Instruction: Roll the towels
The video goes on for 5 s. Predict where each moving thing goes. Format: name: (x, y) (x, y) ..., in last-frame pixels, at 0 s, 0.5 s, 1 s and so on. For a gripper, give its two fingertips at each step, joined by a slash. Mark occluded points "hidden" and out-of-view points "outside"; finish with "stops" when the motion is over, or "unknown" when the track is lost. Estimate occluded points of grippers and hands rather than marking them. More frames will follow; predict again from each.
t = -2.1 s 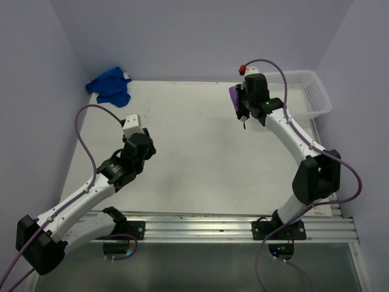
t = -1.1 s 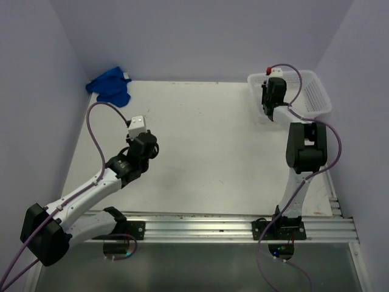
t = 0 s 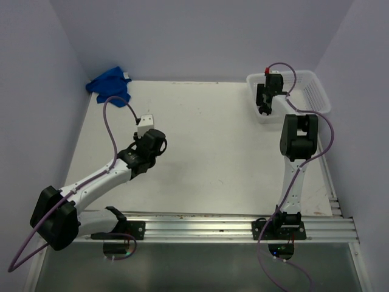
blue towel: (110, 87) (110, 87) (110, 87) (110, 87) (110, 87) (110, 87) (110, 87) (110, 86) (109, 88) (149, 118) (205, 167)
rolled purple towel: (265, 100) (263, 102) (255, 103) (249, 104) (249, 104) hidden (249, 104) stops
white plastic basket: (288, 96) (286, 98) (278, 99) (273, 100) stops
robot's left gripper: (146, 146)/(153, 145) (146, 145)/(154, 144) (147, 145)/(155, 144) (149, 142)/(158, 142) (149, 139)/(160, 138) (142, 96)/(156, 91) (126, 104)/(137, 100) (117, 106)/(127, 101) (119, 102)/(119, 102) (150, 96)/(150, 96) (184, 144)/(184, 144)
robot's right gripper: (261, 103)/(273, 103) (259, 105)/(276, 107) (247, 104)/(265, 105) (251, 98)/(270, 100) (241, 95)/(260, 96) (217, 95)/(239, 93) (186, 147)/(203, 138) (184, 159)/(200, 149) (185, 163)/(199, 154) (191, 155)/(205, 149) (225, 158)/(239, 158)

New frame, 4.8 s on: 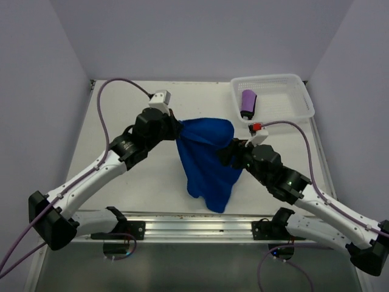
blue towel: (209, 159) (199, 180) (199, 180) (199, 180) (204, 182) (210, 184) (208, 186) (182, 183) stops
robot's left gripper: (182, 125)/(182, 125) (175, 149)/(184, 149) (169, 148)/(182, 148) (171, 146)/(183, 146) (173, 140)/(186, 141) (176, 134)/(188, 135) (155, 132)/(169, 131) (122, 130)/(141, 125) (130, 148)/(148, 143) (121, 147)/(139, 141) (118, 146)/(136, 140)
robot's right gripper: (216, 151)/(230, 150) (225, 164)/(239, 164) (216, 169)/(226, 168) (218, 164)/(229, 163) (220, 166)/(220, 166) (229, 159)/(229, 159) (198, 166)/(198, 166) (152, 165)/(162, 161) (166, 164)/(174, 160) (152, 167)/(159, 162) (153, 177)/(158, 172)

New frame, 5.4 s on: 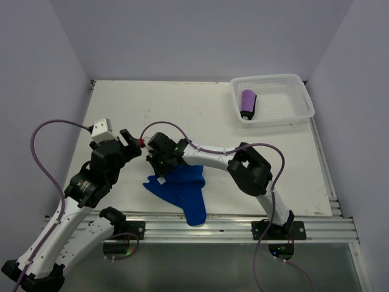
blue towel: (181, 182) (181, 182) (181, 182) (181, 182) (181, 182) (182, 181) (185, 175) (192, 173) (200, 174) stops
robot's left gripper: (118, 146)/(137, 140) (123, 145)/(141, 140) (120, 146)/(139, 140) (118, 146)/(137, 139) (118, 146)/(138, 140) (124, 142)/(143, 136) (132, 145)/(150, 140) (138, 147)/(155, 141) (146, 163)/(161, 157) (143, 182)/(155, 174) (140, 190)/(152, 182)
robot's right gripper: (157, 175)/(157, 175) (176, 150)/(178, 149) (153, 173)/(159, 166) (148, 180)/(154, 171) (152, 177)/(153, 176) (162, 160)/(162, 160) (202, 128)/(202, 128) (228, 140)/(228, 140) (262, 165)/(262, 165) (265, 173)/(265, 173) (259, 174)/(261, 175)

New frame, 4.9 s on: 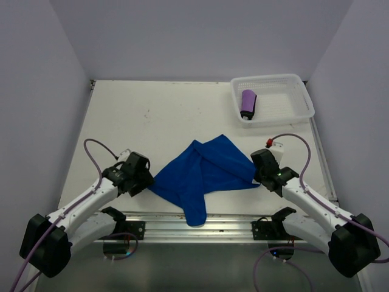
blue towel: (201, 174) (201, 174) (201, 174) (201, 173) (202, 171) (201, 171) (201, 172) (201, 172) (202, 172) (194, 162) (189, 153)
robot's left gripper: (141, 189)/(152, 182) (138, 187)/(149, 180) (143, 183)/(150, 178) (147, 182)/(147, 182) (148, 166)/(148, 166) (142, 155)/(142, 155) (149, 157)/(149, 157) (151, 159)/(151, 159) (152, 155)/(152, 155) (135, 123)/(135, 123) (109, 111)/(109, 111)
robot's right gripper: (260, 174)/(262, 174) (256, 175)/(258, 175) (255, 175)/(257, 175) (252, 174)/(259, 175) (246, 160)/(256, 162) (221, 139)/(229, 140) (218, 133)/(226, 134) (221, 135)/(227, 135) (224, 135)/(224, 135) (232, 116)/(232, 116) (259, 111)/(259, 111)

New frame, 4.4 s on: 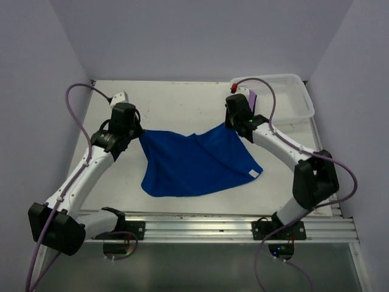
blue towel: (195, 163) (190, 154) (184, 145) (183, 150) (183, 155) stops
robot's left gripper: (139, 127)/(139, 127) (112, 112)/(112, 112) (93, 113)/(93, 113) (111, 122)/(111, 122) (115, 120)/(118, 119) (115, 118)/(120, 115) (129, 117)/(134, 115) (133, 124)/(137, 121) (132, 126)/(136, 123) stops
robot's right gripper: (230, 121)/(230, 121) (255, 110)/(255, 110) (270, 124)/(270, 124) (254, 133)/(254, 133) (244, 123)/(244, 123) (241, 122)/(241, 122) (238, 123)/(238, 123) (237, 125)/(237, 125) (239, 126)/(239, 126) stops

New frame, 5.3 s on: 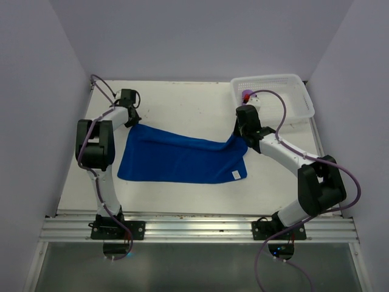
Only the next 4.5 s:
robot's left gripper: (133, 124)/(133, 124) (133, 125)/(133, 125) (128, 122)/(128, 122) (122, 125)/(122, 125) (117, 123)/(118, 123) (126, 127)/(133, 121) (128, 131)/(135, 127) (127, 135)/(133, 132) (129, 135)/(129, 135) (128, 131)/(128, 131)
robot's right gripper: (239, 128)/(239, 128) (238, 128)/(238, 128) (240, 126)/(240, 126) (242, 126)/(242, 126) (240, 130)/(240, 130) (235, 133)/(235, 133) stops

